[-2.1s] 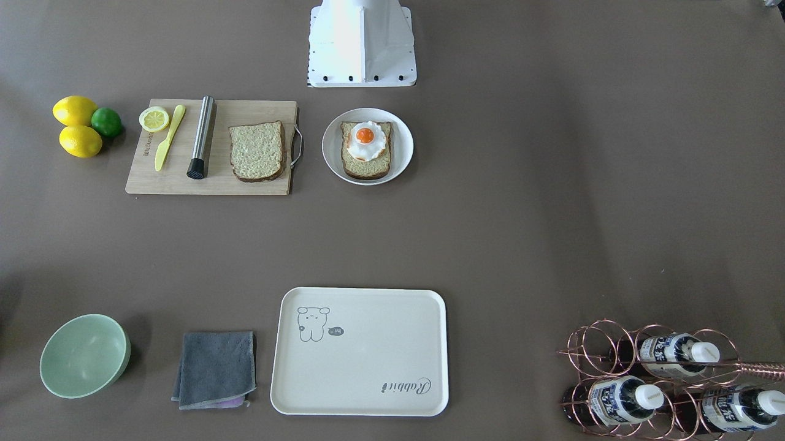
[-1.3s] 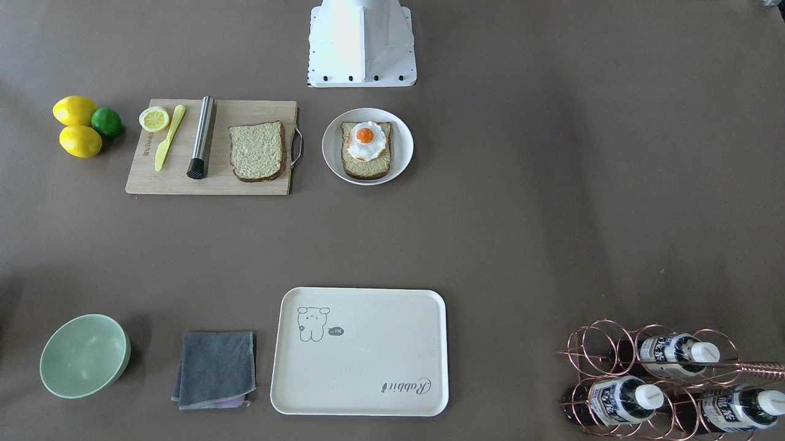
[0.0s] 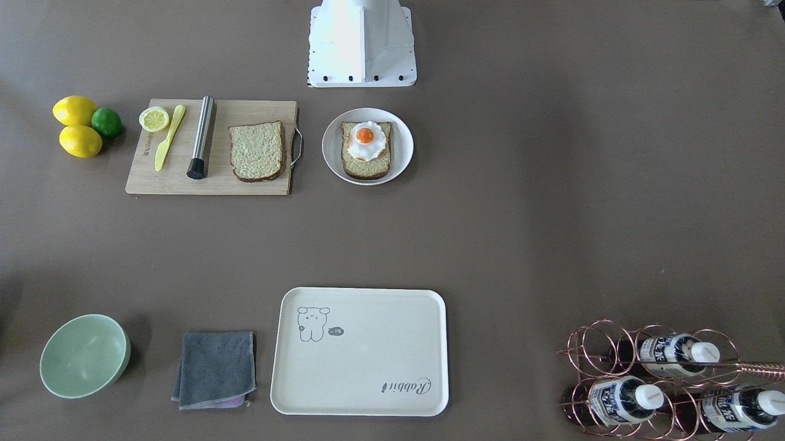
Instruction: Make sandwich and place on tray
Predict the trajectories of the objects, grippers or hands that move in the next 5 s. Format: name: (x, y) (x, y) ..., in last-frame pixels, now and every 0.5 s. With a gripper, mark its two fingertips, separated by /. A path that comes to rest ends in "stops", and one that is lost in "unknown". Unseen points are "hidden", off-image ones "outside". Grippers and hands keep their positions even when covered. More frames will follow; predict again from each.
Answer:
robot's left gripper: outside outside outside outside outside (758, 185)/(711, 171) (692, 168)/(650, 153) (637, 170)/(596, 155) (597, 170)/(557, 154) stops
robot's right gripper: outside outside outside outside outside outside outside (114, 167)/(74, 173) (196, 162)/(158, 168) (236, 159)/(202, 165) (247, 158)/(216, 164)

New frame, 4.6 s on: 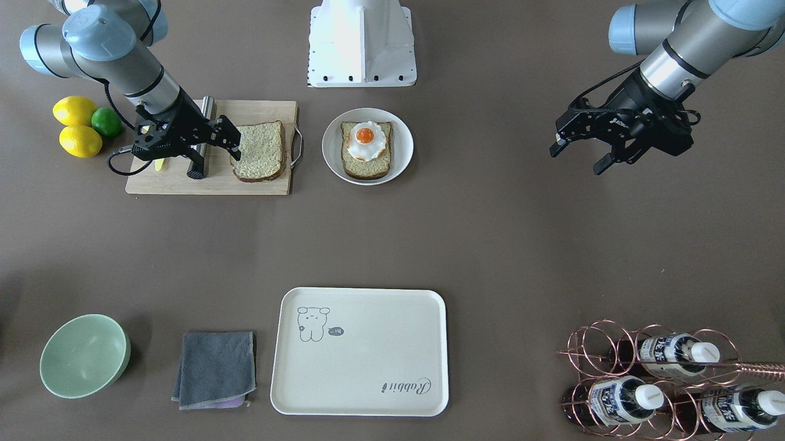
plain bread slice: (258, 151) (260, 151) (262, 151) (264, 151) (268, 151) (272, 152) (295, 144) (328, 131) (361, 119) (371, 120) (370, 127)
robot's right gripper: (238, 159)/(203, 165) (248, 158)/(217, 164) (251, 160)/(223, 164) (247, 164)/(244, 164) (251, 159)/(250, 159) (245, 149)/(244, 149) (262, 135)/(261, 135) (321, 118)/(320, 119) (352, 116)/(351, 117) (350, 127)/(349, 127) (349, 135)/(348, 135)

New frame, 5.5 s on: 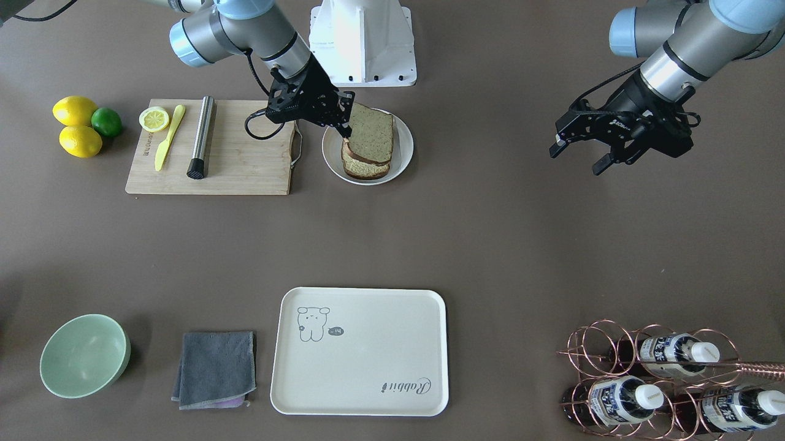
robot's left gripper: (593, 172)/(553, 155) (593, 172)/(553, 155) (593, 173)/(553, 157) (593, 173)/(553, 157) (592, 172)/(552, 156) (583, 170)/(544, 154) (564, 170)/(525, 153) (551, 168)/(512, 151) (519, 168)/(481, 150) (465, 158)/(429, 142) (442, 145)/(408, 132)
robot's right gripper: (349, 138)/(348, 138) (346, 143)/(345, 143) (345, 145)/(344, 145) (353, 142)/(338, 145) (335, 153)/(297, 157) (245, 195)/(201, 192) (96, 198)/(43, 198) outside outside outside outside

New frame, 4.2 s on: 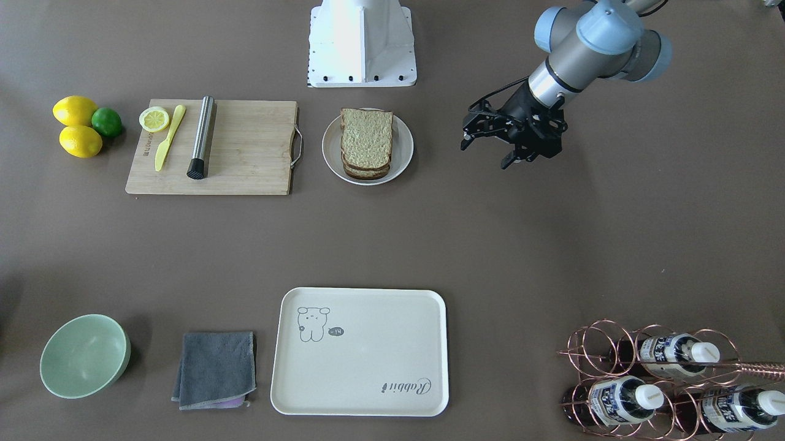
robot's left gripper: (499, 165)/(462, 148) (457, 154)/(422, 139) (436, 141)/(403, 129) (434, 140)/(402, 131) (433, 142)/(401, 136) (430, 141)/(400, 136) (416, 139)/(400, 135) (416, 140)/(403, 137) stops

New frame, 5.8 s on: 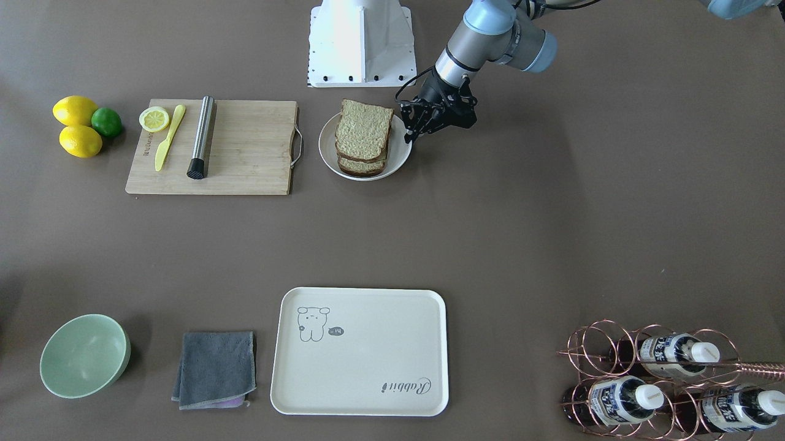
plain bread slice: (363, 131) (365, 134) (365, 144) (351, 196) (338, 271) (358, 334) (357, 337) (354, 335) stops
white round plate: (364, 142) (366, 146) (367, 157) (355, 210) (345, 285) (366, 346) (364, 349) (359, 346) stops
bread slice with fried egg: (362, 145) (364, 149) (364, 161) (352, 215) (343, 291) (364, 352) (361, 355) (357, 351) stops
robot's left gripper: (410, 142)/(409, 142) (415, 152)/(414, 152) (414, 191)/(412, 191) (396, 255)/(395, 255) (406, 308)/(404, 309) (424, 335)/(423, 335) (412, 328)/(410, 328) (438, 329)/(406, 332) (491, 268)/(447, 270) (592, 204)/(549, 198) (767, 191)/(716, 181)

